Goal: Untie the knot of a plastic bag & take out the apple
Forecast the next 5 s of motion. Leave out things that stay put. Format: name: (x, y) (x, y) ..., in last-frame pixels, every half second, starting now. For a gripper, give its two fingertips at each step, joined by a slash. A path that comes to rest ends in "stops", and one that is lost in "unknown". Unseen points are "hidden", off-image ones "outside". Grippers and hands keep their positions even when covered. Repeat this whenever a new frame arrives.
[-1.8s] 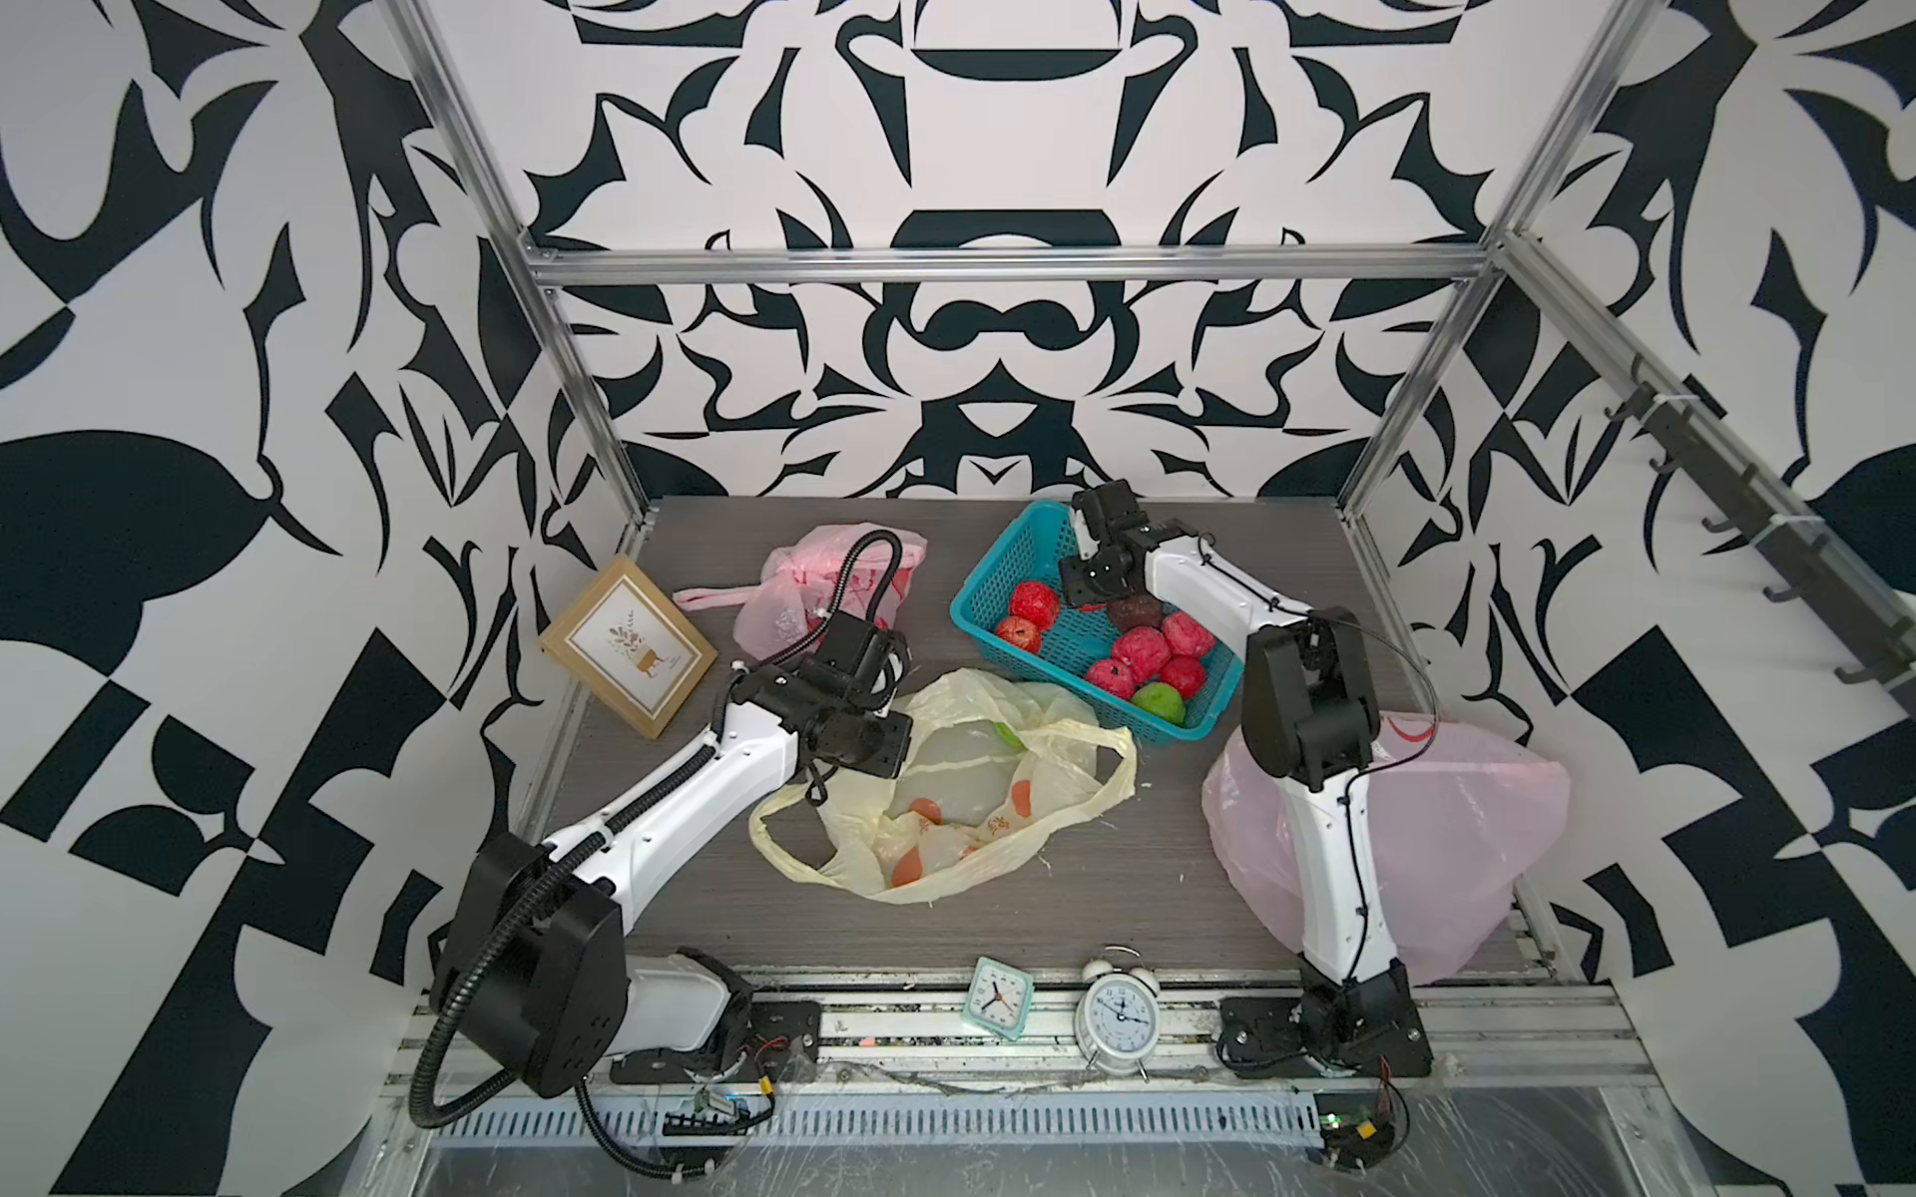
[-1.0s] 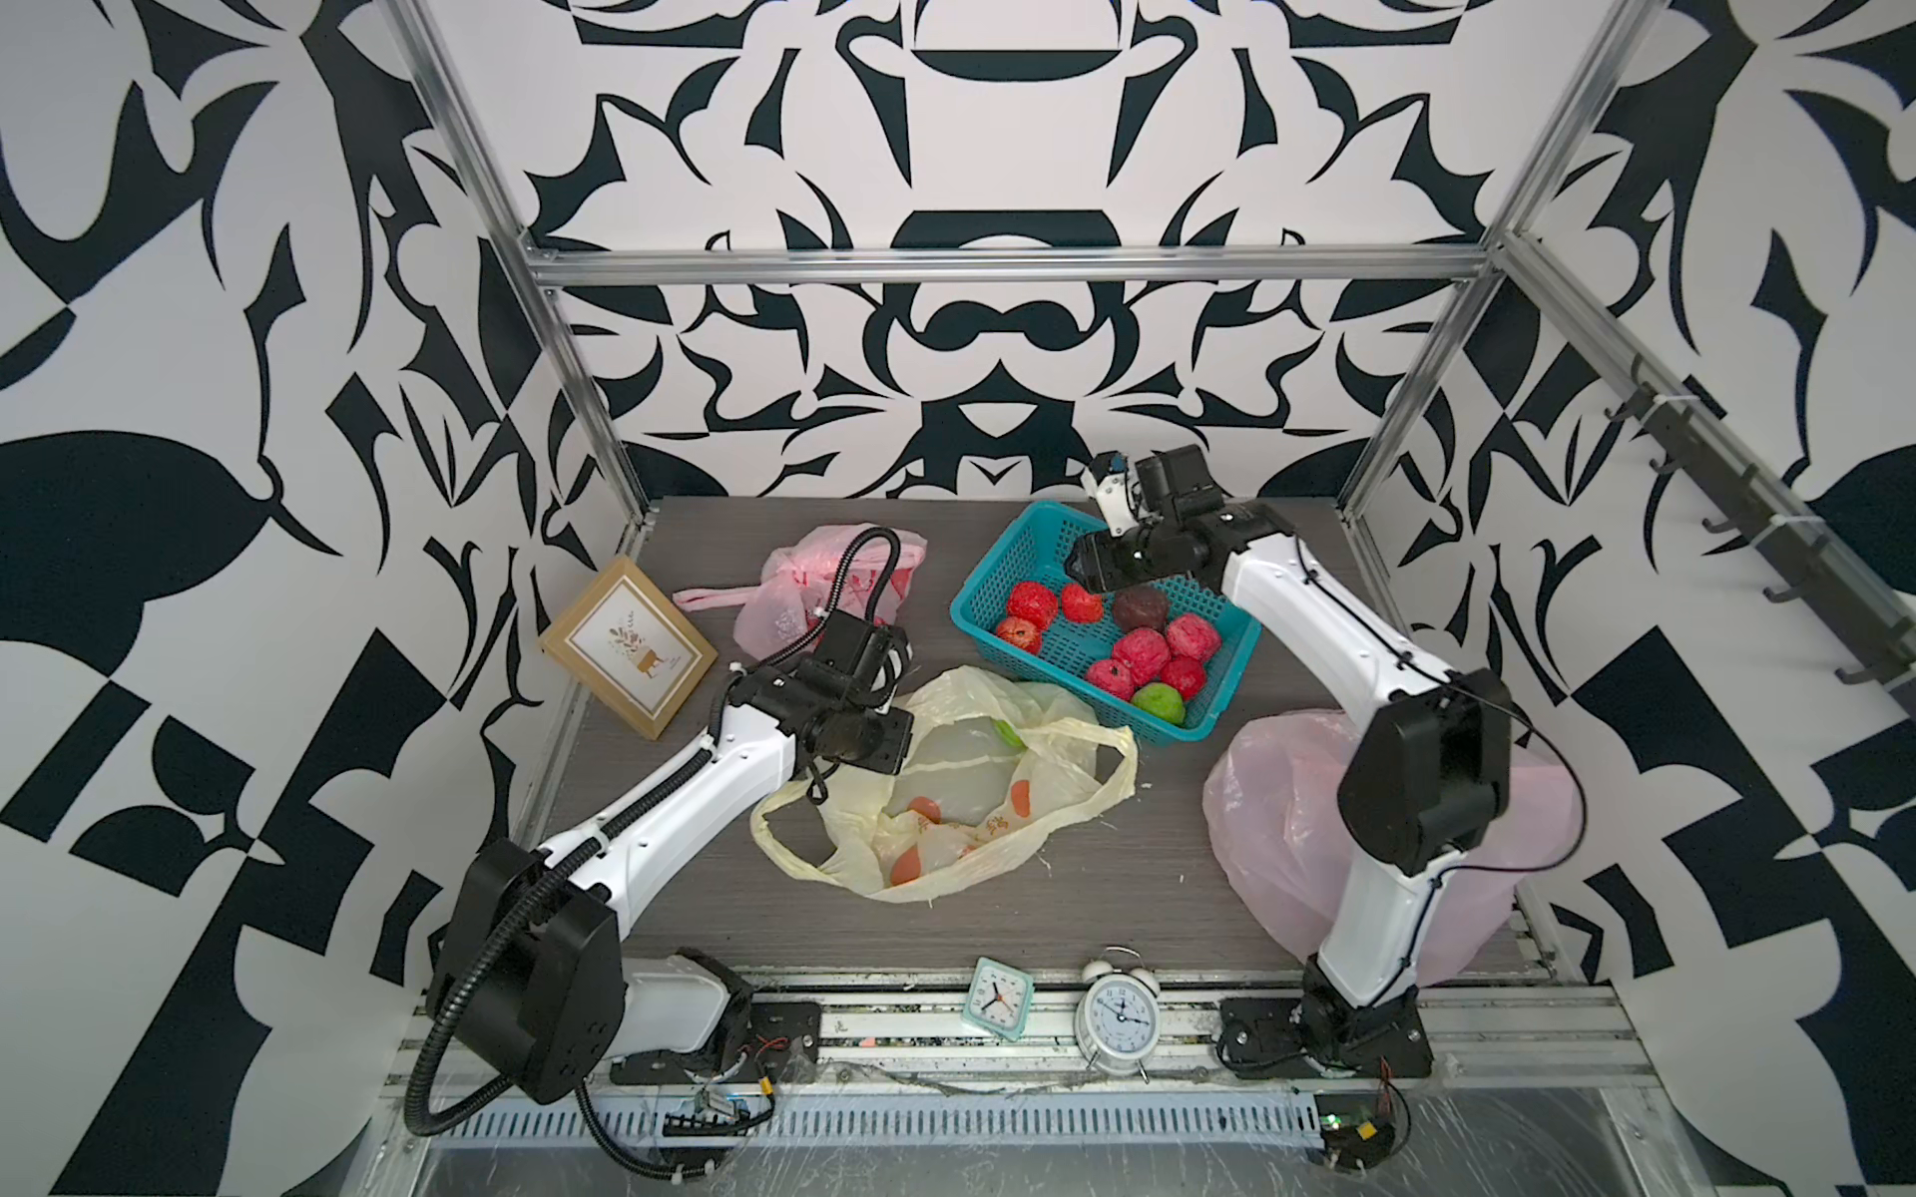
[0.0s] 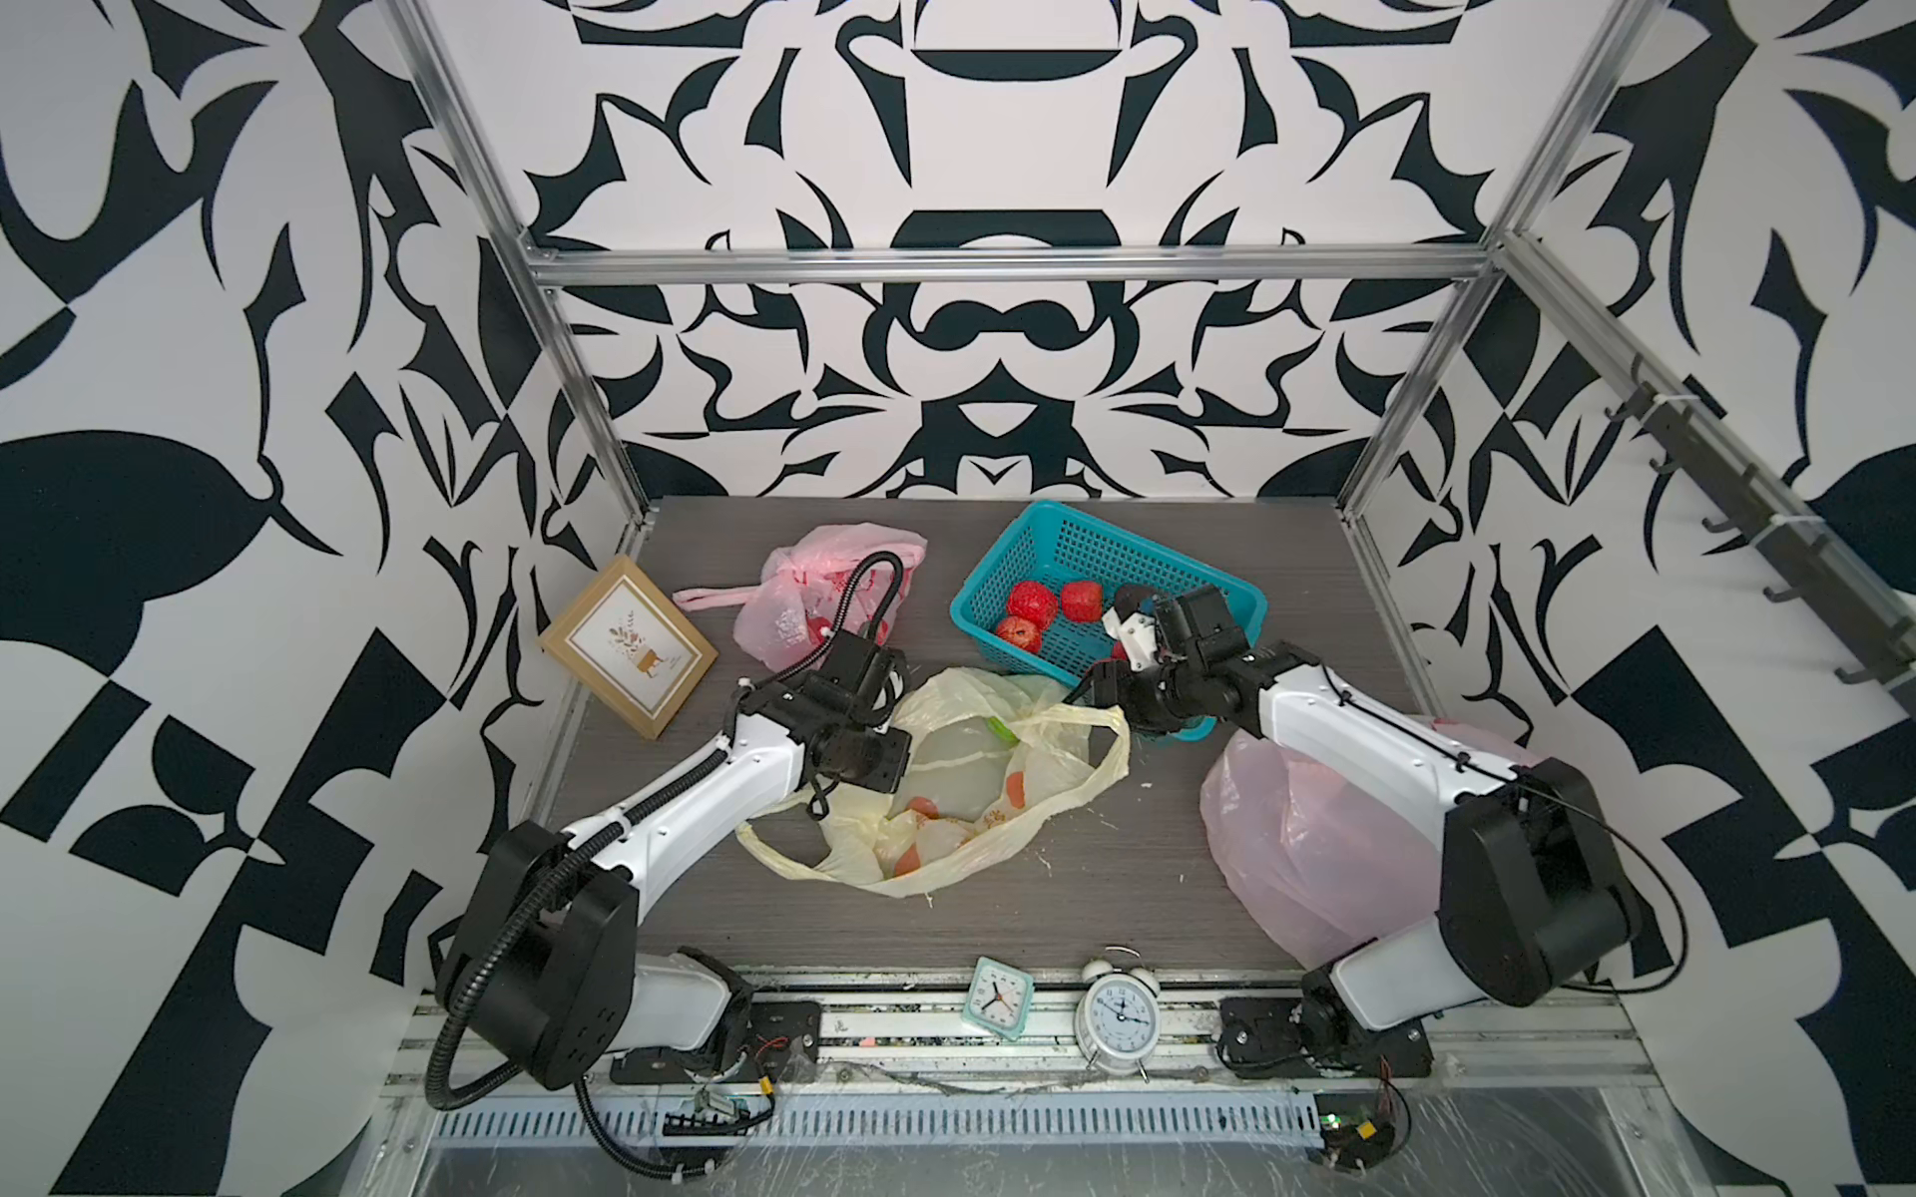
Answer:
green apple: (994, 730) (992, 730) (991, 730) (991, 729) (992, 728) (988, 740) (947, 768) (923, 763) (898, 757) stops
robot's left gripper: (880, 759)/(900, 765) (881, 762)/(901, 768) (882, 760)/(901, 765) (882, 757)/(901, 762) (881, 756)/(901, 762) (881, 756)/(901, 762) (881, 756)/(900, 762) (871, 752)/(891, 757) (867, 730)/(887, 736) (859, 729)/(879, 734) (844, 733)/(865, 738)
robot's right gripper: (1063, 706)/(1093, 713) (1051, 712)/(1058, 714) (1020, 705)/(1020, 704) (1027, 682)/(1069, 681) (1026, 696)/(1075, 702) (1047, 702)/(1047, 702) (1014, 689)/(1014, 689) (1041, 688)/(1061, 685) (1031, 661)/(1057, 631) (907, 859)/(912, 816) (890, 795)/(917, 760)

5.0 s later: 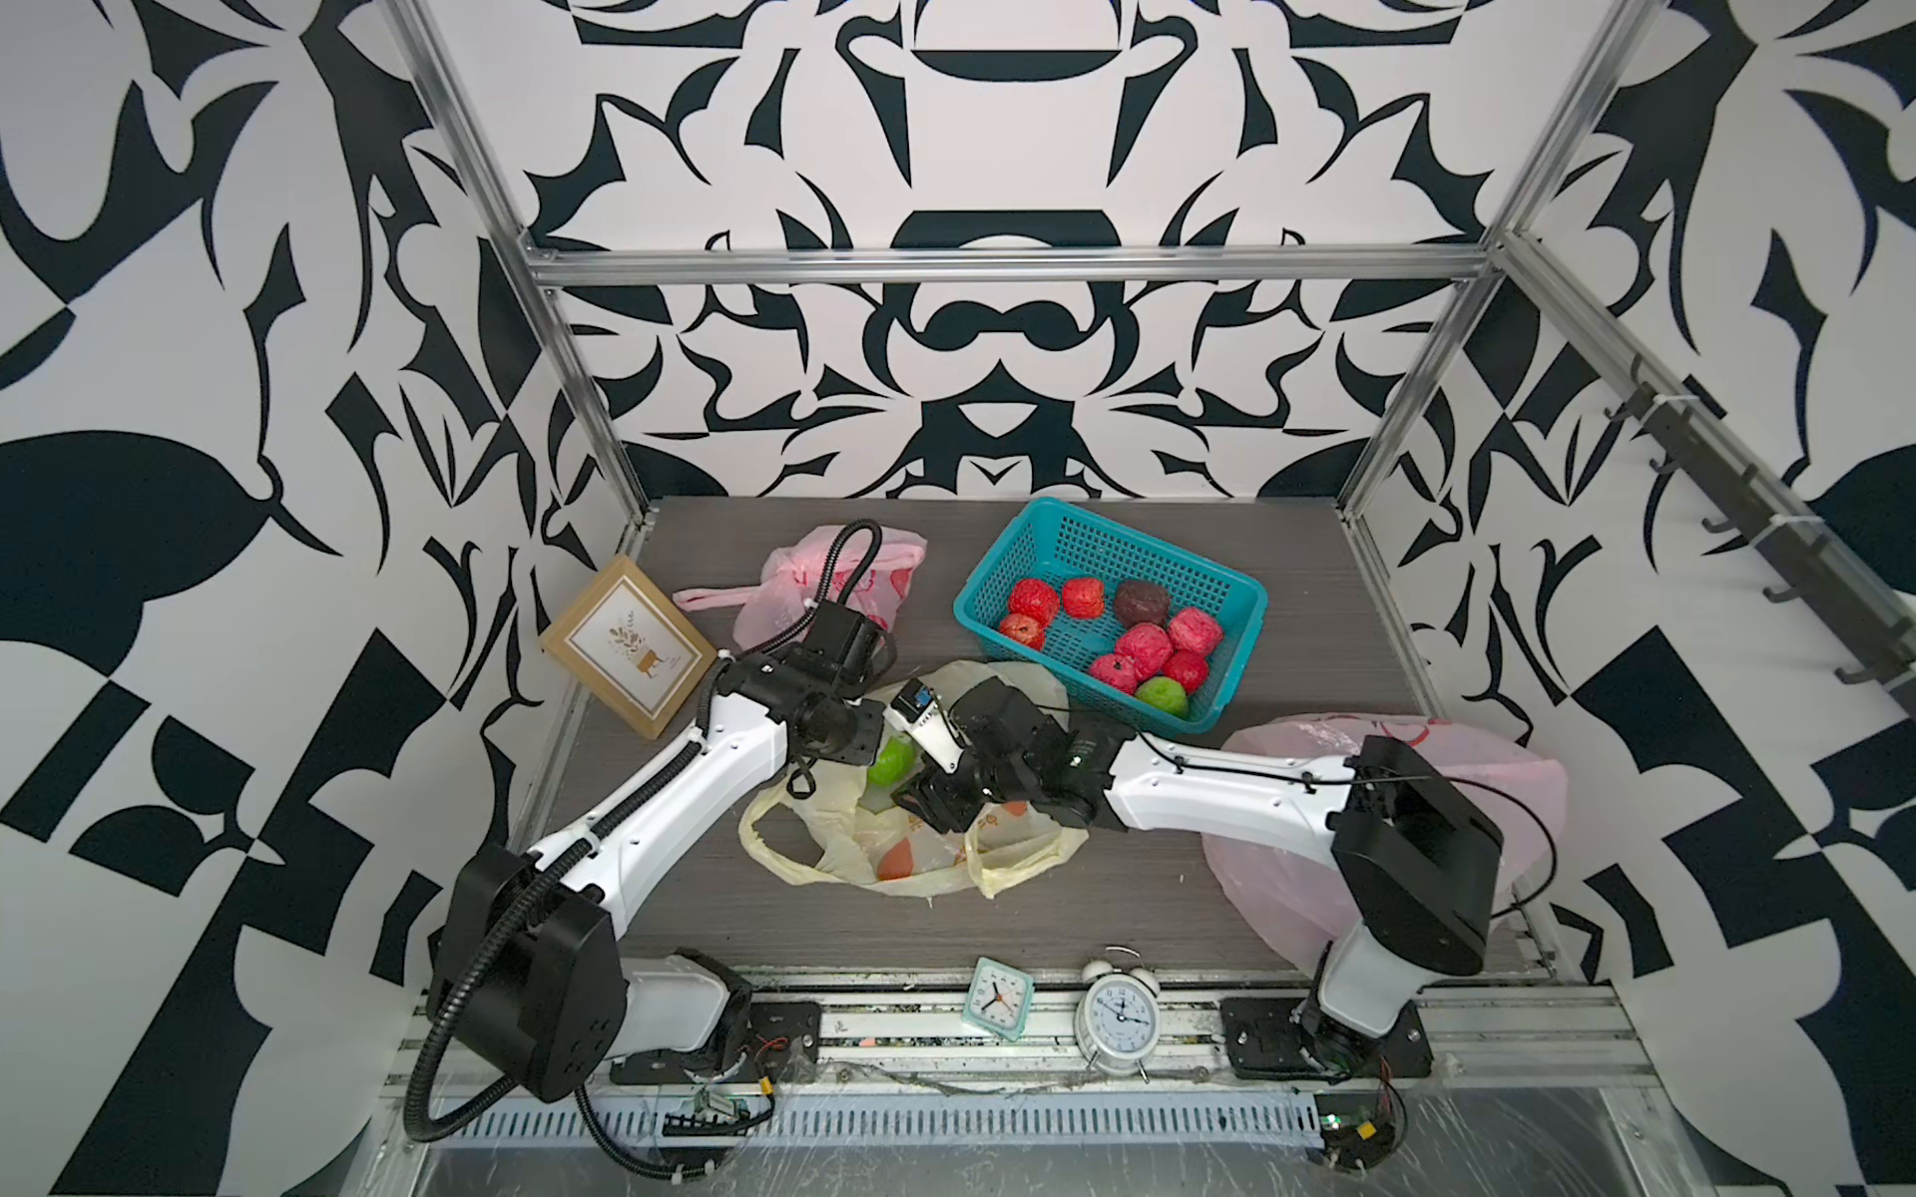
pale yellow plastic bag: (931, 784) (924, 772) (922, 772) (921, 771) (913, 766) (913, 763) (900, 759) (890, 757) stops
green apple: (892, 763) (885, 771) (889, 763) (889, 763) hidden (895, 778) hidden hidden hidden (913, 739) (1001, 661)
robot's left gripper: (844, 733)/(865, 738) (860, 724)/(880, 729) (852, 718)/(870, 722) (855, 731)/(857, 731) (918, 686)/(920, 687) (905, 722)/(906, 722) (874, 738)/(876, 738) (877, 733)/(878, 733) (869, 730)/(870, 730) (851, 728)/(853, 728) (832, 729)/(833, 730)
robot's right gripper: (890, 795)/(917, 760) (881, 779)/(914, 743) (882, 794)/(913, 756) (876, 785)/(906, 747) (891, 789)/(920, 754) (865, 786)/(895, 750) (844, 786)/(877, 749) (828, 762)/(853, 735) (856, 775)/(874, 754) (897, 766)/(914, 738) (1020, 641)/(1049, 621)

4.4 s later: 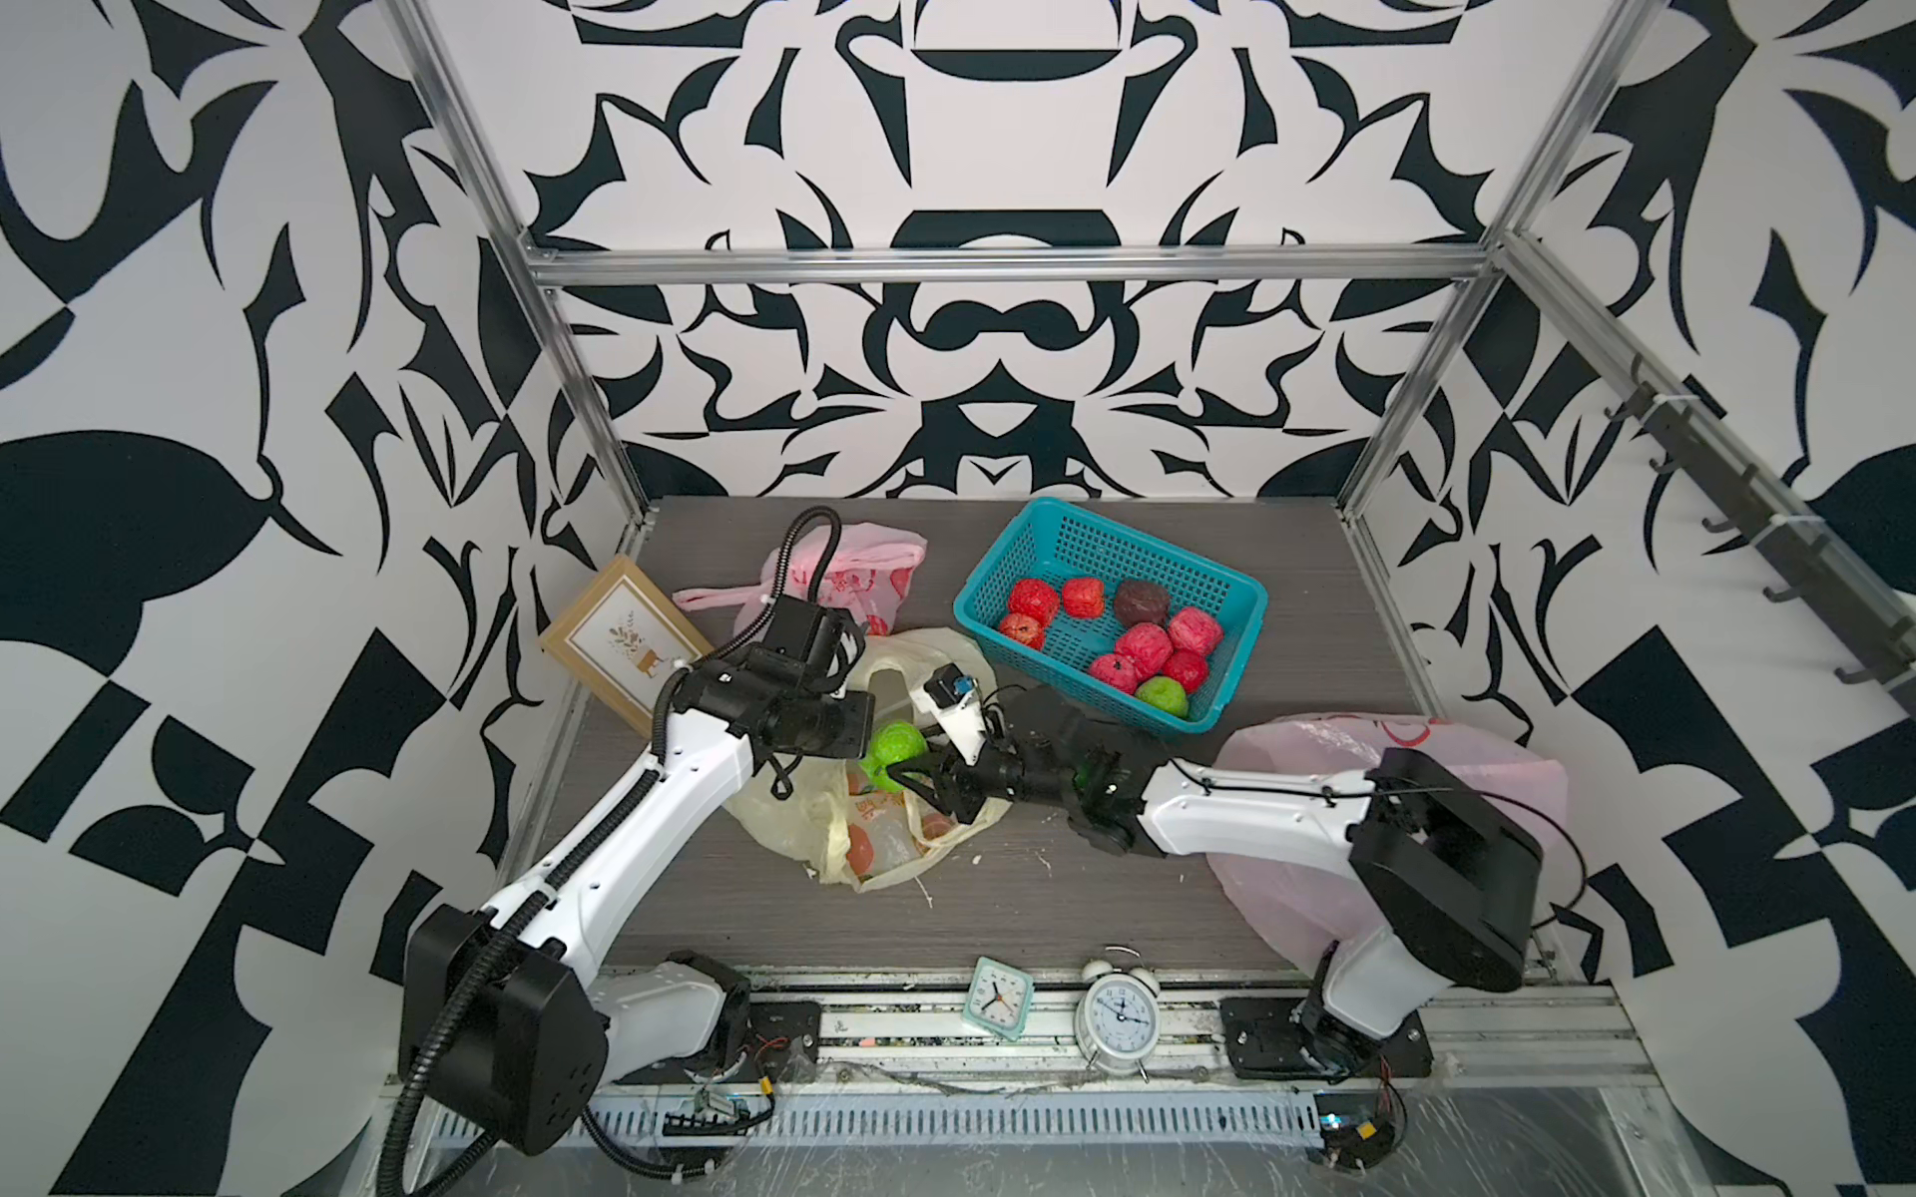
pale yellow plastic bag: (883, 757) (878, 763) (872, 768) (866, 770) (860, 771) (854, 772) (856, 773) (859, 775) (856, 775) (856, 775) (836, 783)
pink plastic bag with red print: (826, 590) (828, 590) (829, 590) (829, 590) (829, 591) (829, 592) (833, 594) (838, 596) (849, 558) (877, 464) (915, 579)
green apple: (895, 754) (984, 677) (1072, 599) (1085, 598) (1079, 616) (1073, 634) stops
robot's left gripper: (854, 728)/(855, 728) (836, 733)/(838, 734) (808, 728)/(846, 730) (777, 677)/(828, 679) (789, 631)/(836, 632) (763, 587)/(808, 582) (775, 563)/(817, 558) (821, 581)/(822, 581) (817, 552)/(819, 552) (853, 414)/(855, 414) (949, 549)/(951, 550)
robot's right gripper: (889, 770)/(906, 744) (987, 681)/(1012, 656) (1093, 583)/(1124, 574) (1063, 627)/(1090, 619) (1062, 629)/(1100, 618) (1079, 602)/(1119, 591) (1082, 596)/(1122, 585) (1080, 595)/(1119, 586) (1079, 598)/(1118, 590) (1080, 608)/(1119, 600) (1139, 597)/(1189, 590)

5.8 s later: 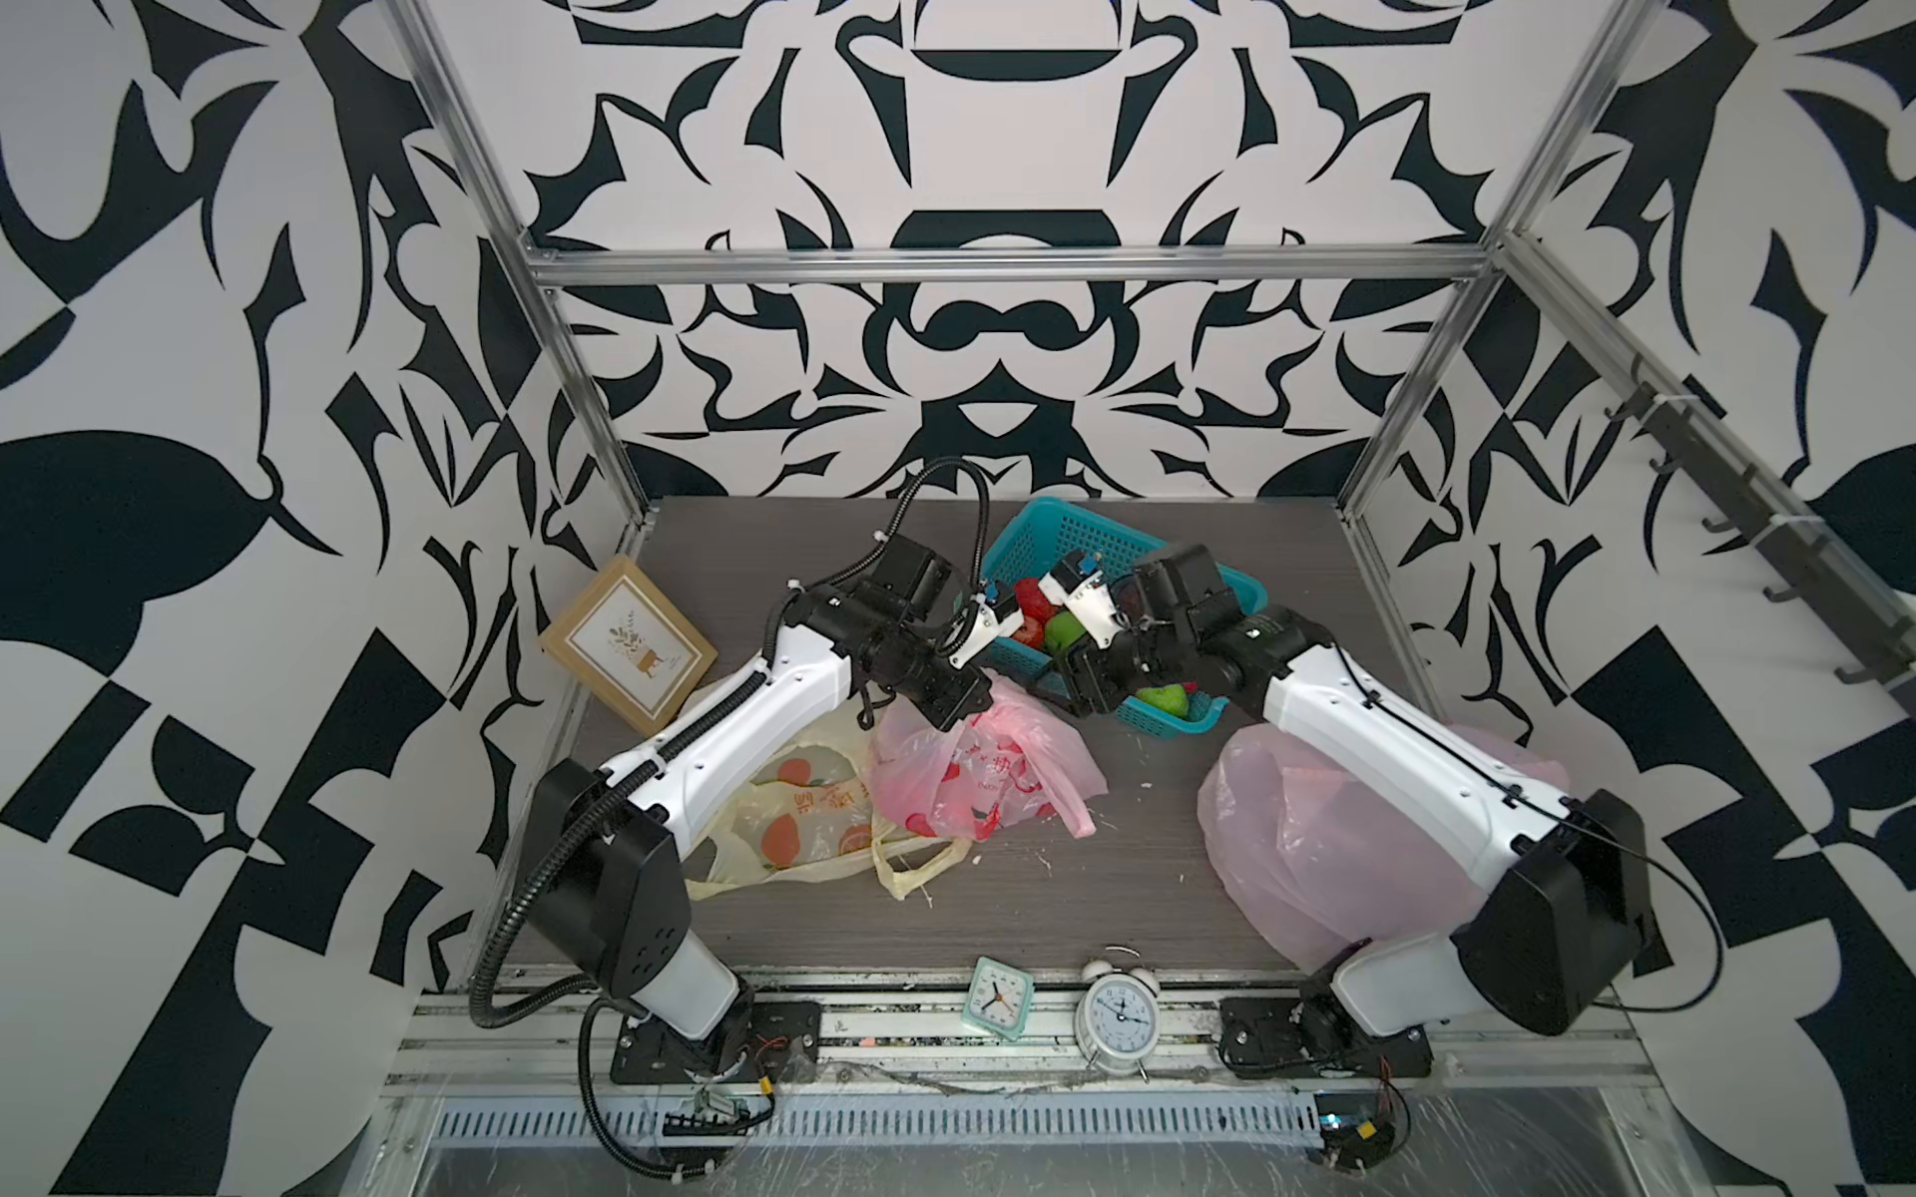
pale yellow plastic bag: (802, 796) (797, 793) (791, 791) (790, 790) (790, 790) (790, 789) (790, 787) (789, 785) (781, 786) (762, 777) (757, 773)
pink plastic bag with red print: (976, 763) (975, 773) (973, 782) (973, 784) (973, 784) (973, 786) (973, 787) (969, 780) (956, 739) (942, 725) (942, 729)
robot's left gripper: (988, 704)/(989, 705) (988, 724)/(989, 725) (976, 731)/(985, 739) (976, 723)/(992, 736) (948, 731)/(966, 745) (957, 731)/(975, 744) (963, 758)/(968, 761) (955, 748)/(955, 749) (924, 691)/(926, 692) (926, 678)/(927, 679) (944, 698)/(945, 698)
robot's right gripper: (1028, 684)/(1058, 659) (1011, 729)/(1030, 706) (996, 745)/(1017, 721) (993, 763)/(1016, 735) (994, 754)/(1016, 721) (989, 760)/(1008, 730) (996, 751)/(1005, 738) (998, 741)/(998, 741) (1061, 690)/(1061, 690) (1047, 692)/(1070, 674) (955, 679)/(981, 654)

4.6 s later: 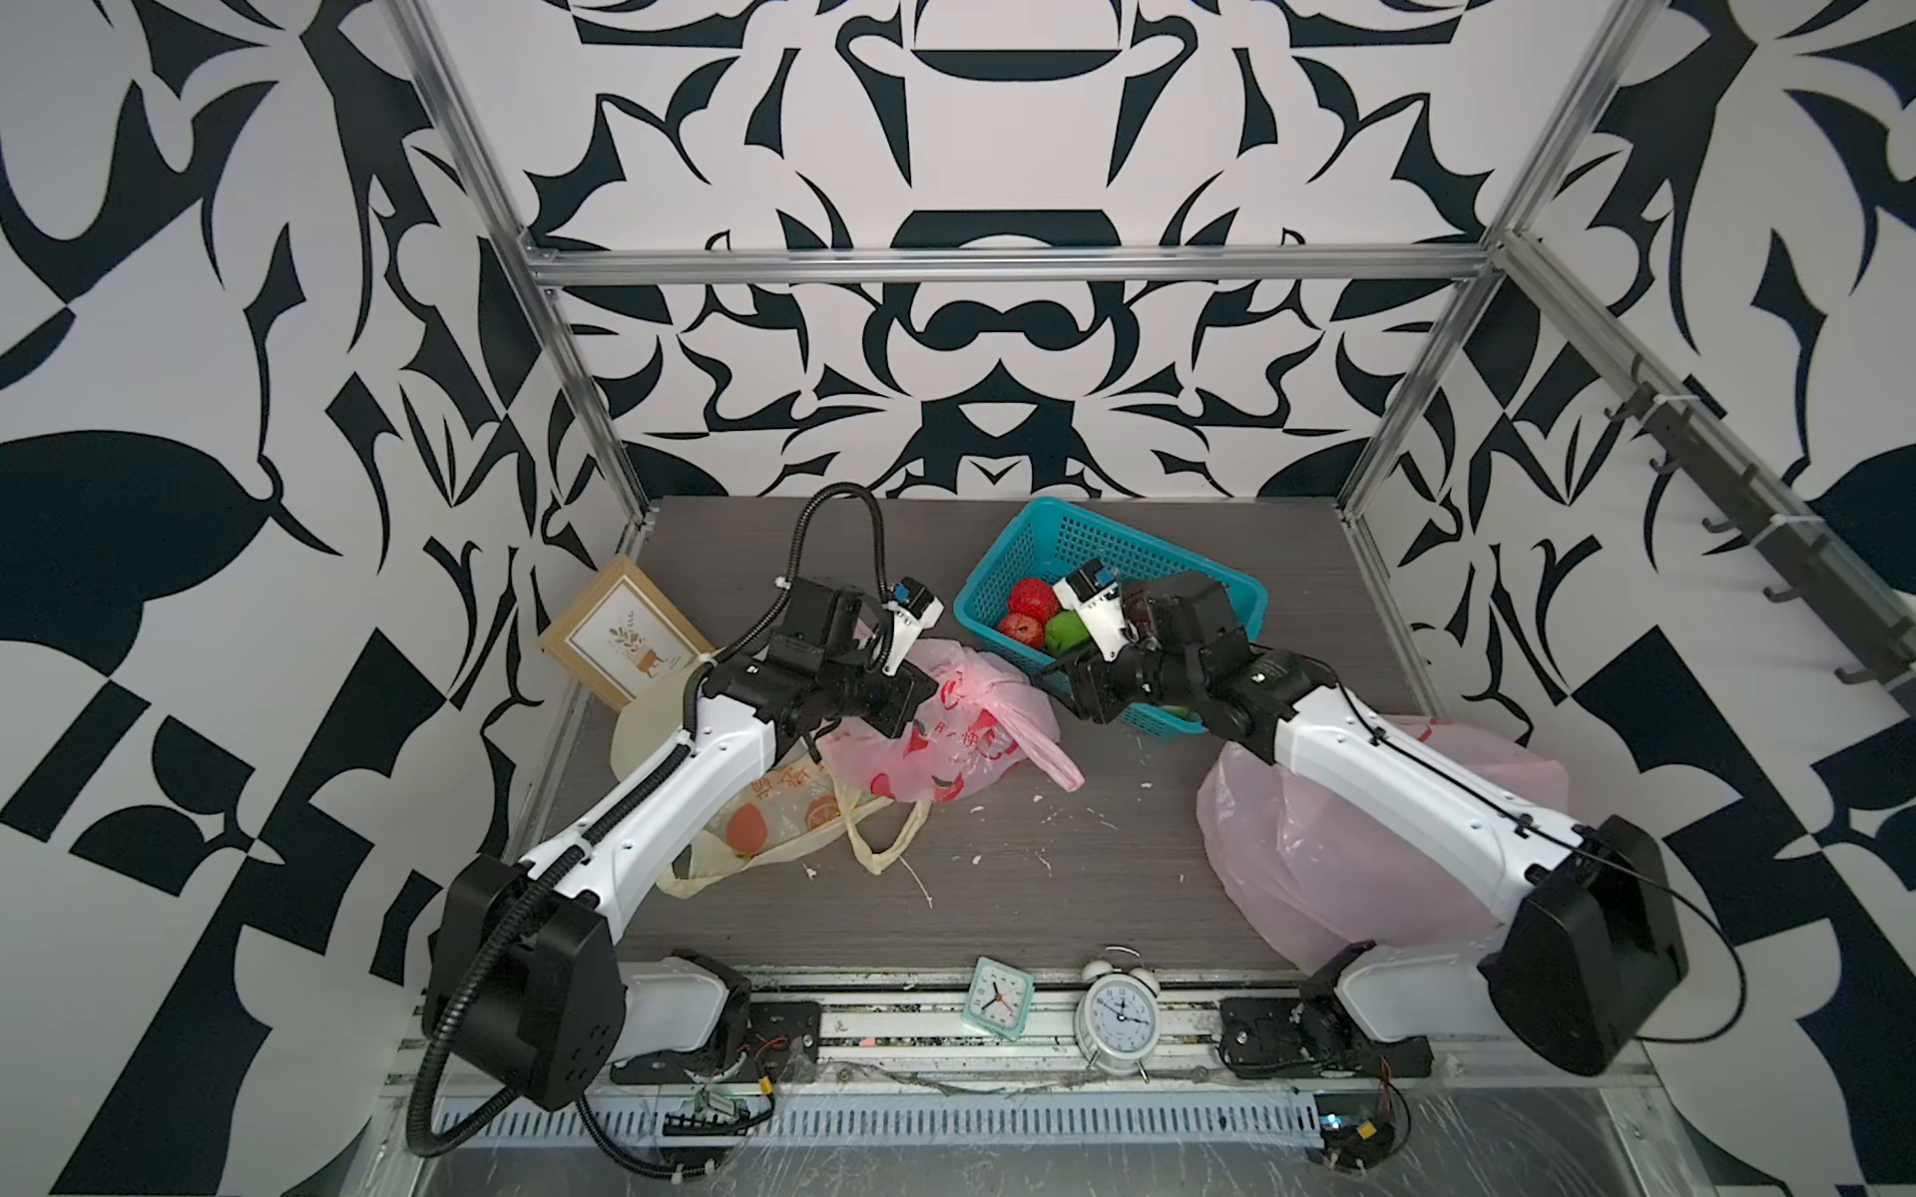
pale yellow plastic bag: (757, 775) (757, 772) (757, 772) (820, 682) (829, 673) (829, 670) (826, 670) (814, 670) (802, 664) (816, 658) (825, 652)
pink plastic bag with red print: (940, 724) (943, 730) (943, 730) (961, 709) (946, 730) (940, 733) (955, 730) (964, 730) (970, 730) (955, 753) (944, 772)
robot's left gripper: (934, 687)/(935, 688) (944, 698)/(945, 699) (936, 695)/(938, 696) (839, 640)/(841, 641) (820, 633)/(821, 633) (820, 635)/(839, 635) (879, 612)/(909, 624) (890, 683)/(930, 686) (883, 706)/(927, 704) (876, 712)/(919, 707) (868, 723)/(904, 715)
robot's right gripper: (1032, 678)/(1057, 659) (948, 687)/(974, 664) (970, 665)/(970, 665) (1053, 649)/(1053, 649) (1058, 704)/(1058, 704) (1031, 708)/(1053, 692) (990, 684)/(1021, 660) (1023, 662)/(1062, 644) (1002, 680)/(1013, 675) (977, 747)/(985, 729) (970, 779)/(979, 761)

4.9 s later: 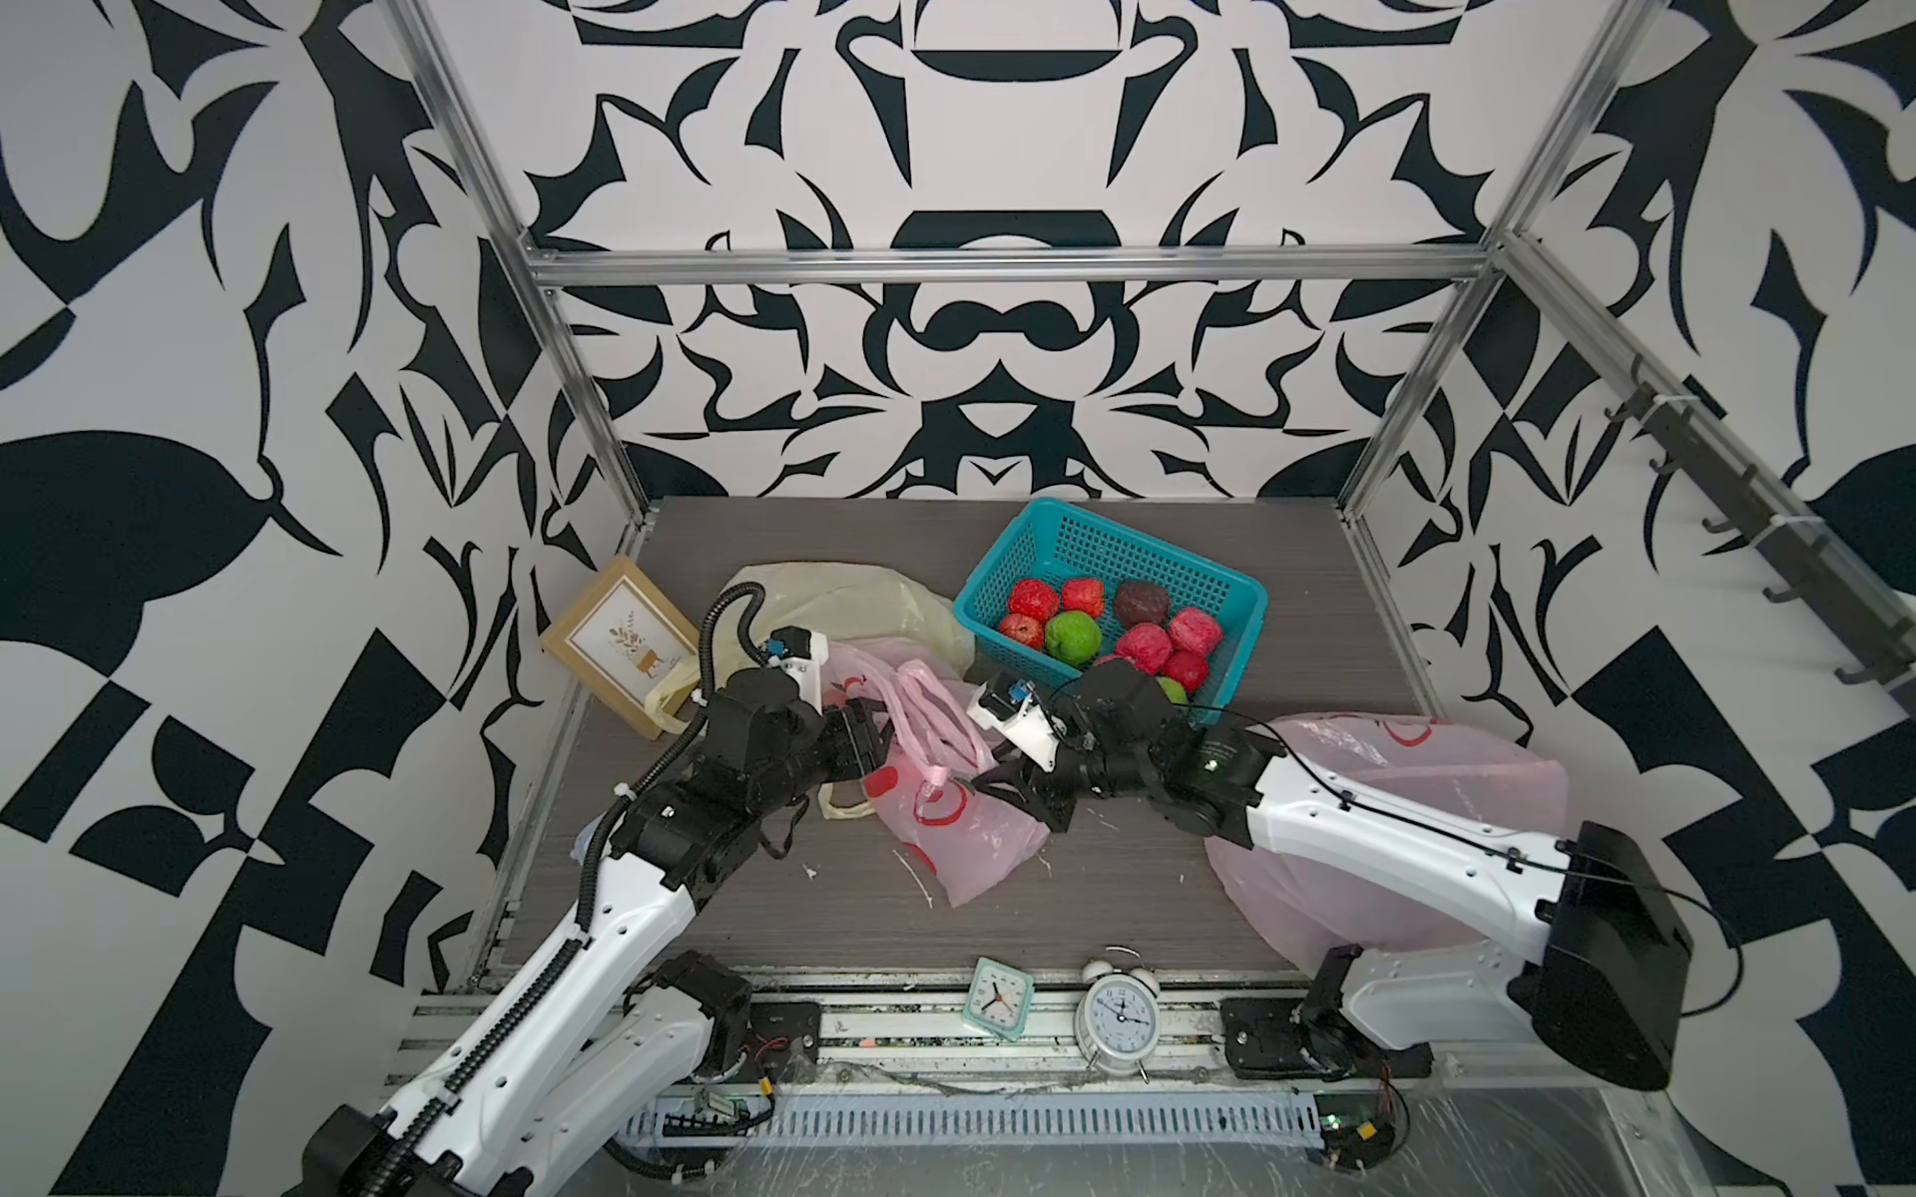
pink plastic bag with red print: (943, 772) (946, 772) (940, 781) (916, 779) (902, 778) (904, 778) (906, 778) (912, 758) (934, 698) stops
robot's left gripper: (861, 717)/(899, 711) (886, 740)/(920, 730) (920, 727)/(921, 726) (863, 723)/(865, 723) (863, 750)/(864, 749) (862, 748)/(863, 748) (864, 751)/(865, 751) (872, 724)/(873, 724) (872, 673)/(873, 673) (834, 750)/(836, 749) (828, 758)/(829, 757)
robot's right gripper: (971, 784)/(980, 764) (969, 770)/(978, 752) (946, 811)/(953, 791) (906, 853)/(908, 811) (967, 763)/(984, 721) (965, 735)/(999, 713) (949, 745)/(984, 724) (942, 764)/(942, 764) (972, 627)/(972, 627) (1031, 598)/(1031, 598) (1017, 585)/(1040, 587)

